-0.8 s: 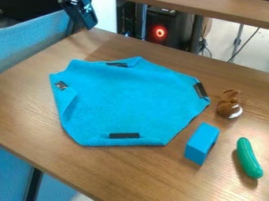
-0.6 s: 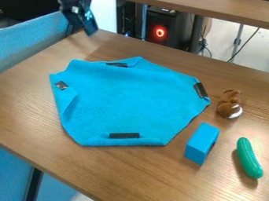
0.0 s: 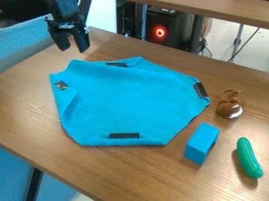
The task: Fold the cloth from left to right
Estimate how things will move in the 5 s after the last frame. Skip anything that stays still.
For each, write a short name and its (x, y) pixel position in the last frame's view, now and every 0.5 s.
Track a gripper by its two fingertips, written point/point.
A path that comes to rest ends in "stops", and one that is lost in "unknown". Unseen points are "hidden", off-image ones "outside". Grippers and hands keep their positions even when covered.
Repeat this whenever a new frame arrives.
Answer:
blue cloth: (125, 101) (125, 101) (125, 101) (125, 101) (125, 101) (125, 101) (124, 101) (124, 101) (131, 99) (140, 96) (153, 91)
black robot gripper: (63, 51)/(82, 52) (69, 66)/(94, 68) (65, 77)/(93, 76) (61, 87)/(91, 83) (55, 87)/(85, 84) (56, 89)/(75, 87) (55, 90)/(66, 89) (57, 85)/(63, 84) (84, 69)/(91, 68) (133, 67)/(139, 67) (180, 71)/(187, 71)

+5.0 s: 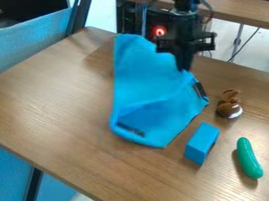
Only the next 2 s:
blue cloth: (153, 91) (164, 90) (166, 94) stops
black robot gripper: (180, 71)/(187, 71) (202, 79)/(209, 76) (200, 80)/(221, 80) (154, 60)/(185, 62) (111, 45)/(140, 53)

